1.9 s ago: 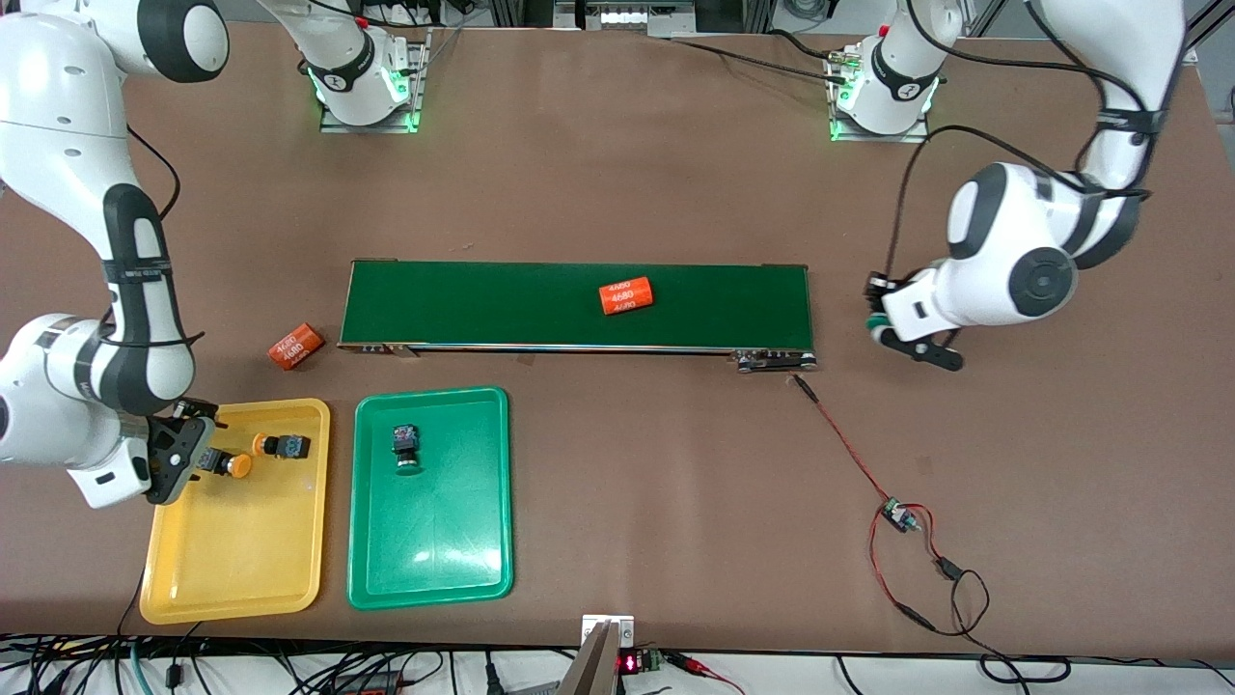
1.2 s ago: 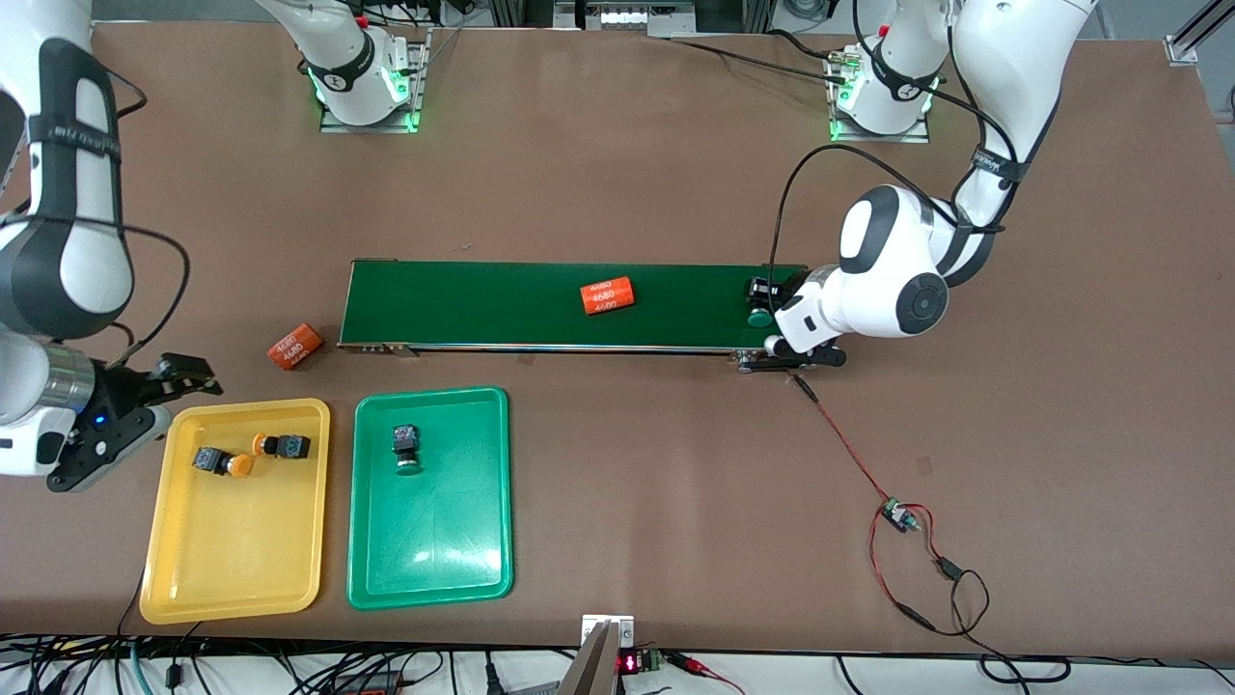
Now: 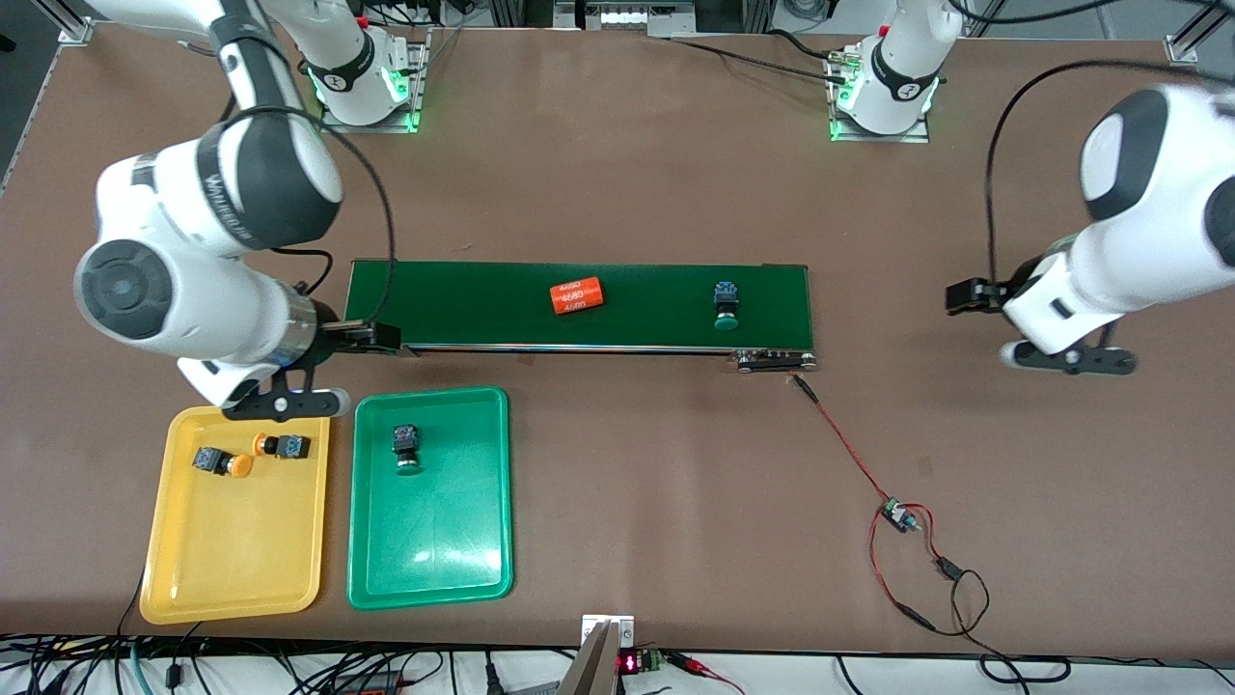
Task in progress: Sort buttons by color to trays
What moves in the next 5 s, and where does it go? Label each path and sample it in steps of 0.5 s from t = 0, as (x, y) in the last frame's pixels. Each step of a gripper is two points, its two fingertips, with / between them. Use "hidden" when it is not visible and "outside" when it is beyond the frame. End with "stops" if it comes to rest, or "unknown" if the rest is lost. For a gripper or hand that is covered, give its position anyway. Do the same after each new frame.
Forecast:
green push button with black body: (726, 305) (712, 305) (699, 303) (686, 303) (675, 303) (663, 303) (652, 303) (641, 303) (631, 303) (623, 302) (617, 301)
orange cylinder: (575, 295) (562, 295) (551, 295) (538, 295) (524, 295) (513, 294) (503, 293) (493, 294) (482, 295) (470, 293) (458, 293)
robot's left gripper: (954, 308)/(1021, 314) (1018, 277)/(1095, 281) (1027, 259)/(1107, 263) stops
robot's right gripper: (323, 348)/(388, 346) (277, 335)/(345, 334) (278, 327)/(346, 326) (283, 318)/(353, 318) (309, 316)/(376, 314) (328, 311)/(395, 308) (376, 303)/(440, 297) (466, 288)/(527, 285) (528, 280)/(584, 279) (559, 290)/(613, 294) (570, 298)/(621, 304)

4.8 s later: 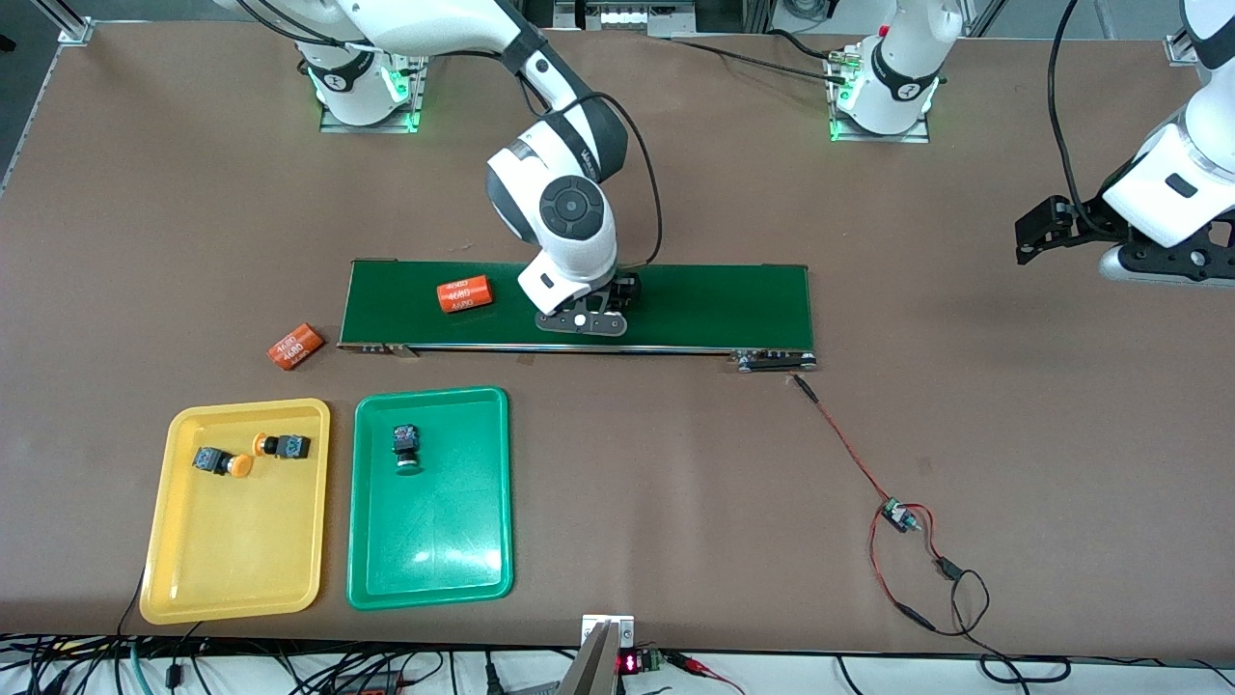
green push button with black body: (617, 301) hidden hidden hidden (516, 408) (472, 441) (464, 455) stops
orange cylinder: (463, 293) (452, 293) (441, 293) (430, 293) (423, 293) (401, 291) (397, 291) (390, 291) (377, 291) (364, 291) (352, 290)
robot's right gripper: (565, 296)/(617, 301) (573, 301)/(622, 307) (590, 308)/(613, 311) (592, 338)/(616, 342) (509, 405)/(533, 408) (477, 443)/(500, 444) (443, 461)/(470, 461) (364, 430)/(423, 431) (279, 381)/(345, 384) (127, 333)/(205, 331) (109, 269)/(186, 267)

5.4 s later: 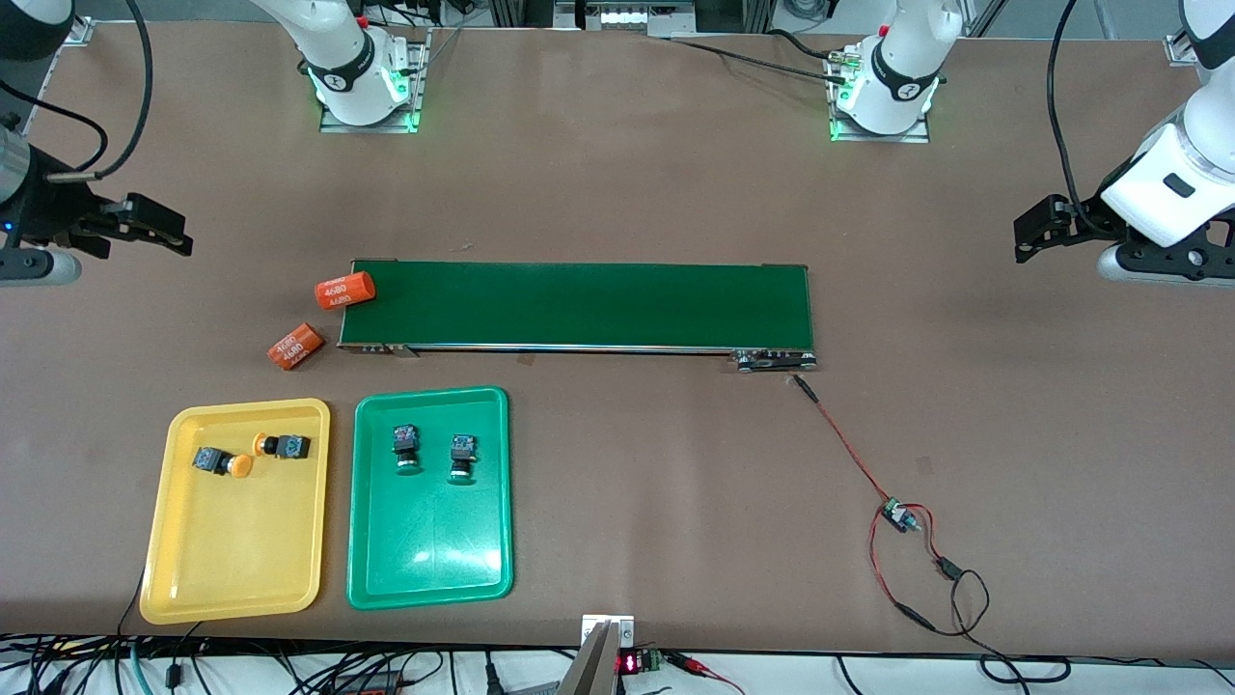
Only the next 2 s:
orange cylinder: (343, 290) (308, 305) (288, 314) stops
robot's right gripper: (110, 250)/(186, 248) (88, 218)/(166, 217) (97, 217)/(175, 215) (98, 215)/(176, 214) unknown

